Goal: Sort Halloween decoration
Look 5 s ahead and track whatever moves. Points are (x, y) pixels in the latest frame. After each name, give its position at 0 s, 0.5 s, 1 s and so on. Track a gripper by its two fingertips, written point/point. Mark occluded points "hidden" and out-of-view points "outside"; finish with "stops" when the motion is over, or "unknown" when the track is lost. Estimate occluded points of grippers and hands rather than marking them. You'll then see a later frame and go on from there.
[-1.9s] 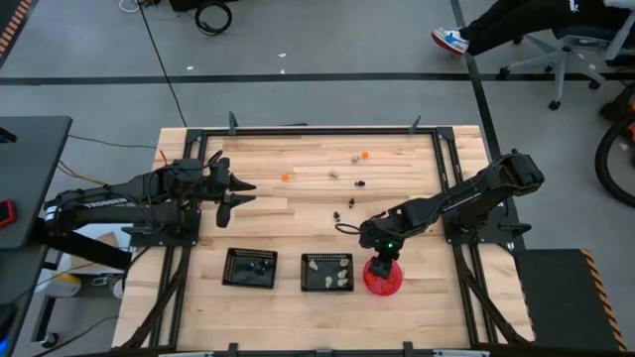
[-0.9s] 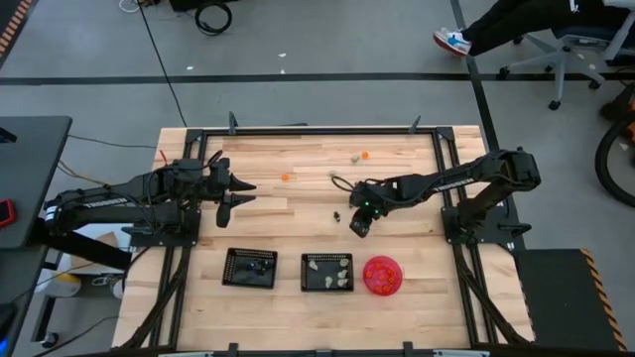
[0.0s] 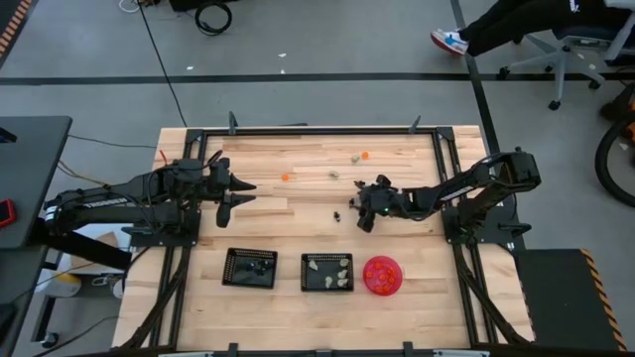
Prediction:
black toy spider: (351, 203) (351, 204) (351, 204) (350, 204) (352, 208) (354, 211) (356, 214) (357, 215) (355, 213) (340, 218) (327, 222)
robot's right gripper: (352, 205)/(357, 193) (347, 203)/(352, 192) (346, 206)/(351, 197) (348, 204)/(348, 204) (347, 200)/(347, 200) (352, 213)/(354, 207) (354, 215)/(357, 207) (356, 216)/(359, 209) (358, 214)/(359, 213) (349, 217)/(349, 217) (327, 222)/(327, 222)

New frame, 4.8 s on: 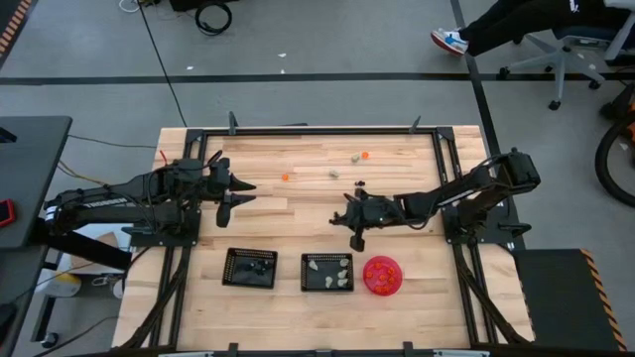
black toy spider: (331, 221) (320, 223) (310, 230) (292, 244) (265, 262) (254, 267) stops
robot's right gripper: (335, 221)/(335, 221) (321, 222)/(321, 222) (319, 228)/(319, 228) (289, 245)/(289, 244) (262, 263)/(262, 262) (262, 265)/(262, 262) (275, 250)/(275, 243) (312, 224)/(313, 217) (333, 215)/(336, 209) (336, 219)/(340, 209) (337, 222)/(341, 214)

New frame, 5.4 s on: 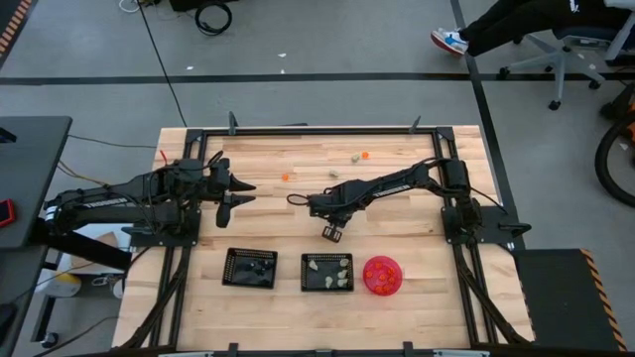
black toy spider: hidden hidden (284, 244) (269, 254) (255, 265) stops
robot's right gripper: (338, 220)/(338, 218) (314, 230)/(315, 228) (281, 248)/(281, 245) (267, 256)/(266, 253) (265, 259)/(264, 255) (266, 262)/(264, 254) (285, 236)/(286, 227) (341, 200)/(343, 192) (358, 183)/(361, 175) (360, 185)/(363, 177) (360, 187)/(362, 180)

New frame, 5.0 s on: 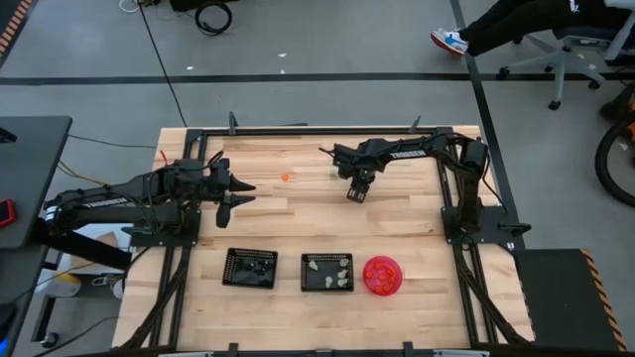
black toy spider: hidden hidden hidden (291, 218) (273, 234) (263, 248) (253, 261) (248, 267) stops
robot's right gripper: (360, 187)/(362, 180) (359, 189)/(360, 188) (334, 200)/(335, 198) (292, 221)/(292, 219) (273, 239)/(272, 236) (261, 260)/(260, 256) (252, 270)/(251, 267) (260, 271)/(260, 267) (265, 263)/(264, 255) (283, 225)/(283, 218) (304, 195)/(306, 189)

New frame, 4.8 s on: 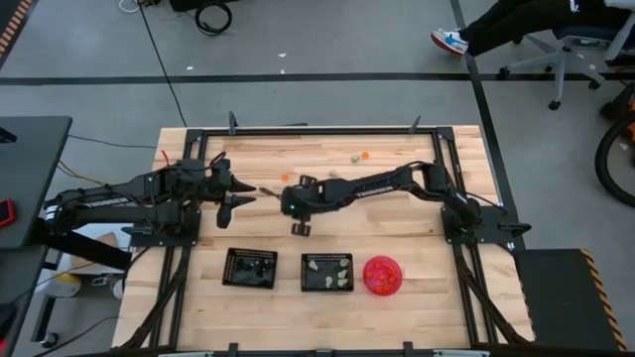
robot's right gripper: (293, 210)/(294, 203) (321, 177)/(324, 171) (330, 175)/(336, 165) (330, 176)/(336, 167) (332, 180)/(338, 172) (332, 179)/(335, 174) (329, 184)/(331, 180) (329, 190)/(331, 186) (325, 208)/(327, 204) (324, 224)/(325, 219) (324, 240)/(325, 236)

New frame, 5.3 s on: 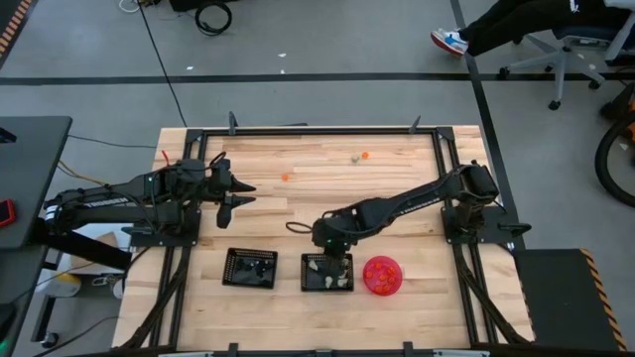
robot's right gripper: (325, 254)/(326, 249) (324, 270)/(324, 265) (328, 277)/(328, 272) (331, 277)/(332, 272) (331, 276)/(331, 271) (331, 279)/(332, 271) (325, 275)/(325, 265) (324, 246)/(324, 237) (329, 210)/(331, 202) (340, 186)/(343, 178) (348, 163)/(353, 156)

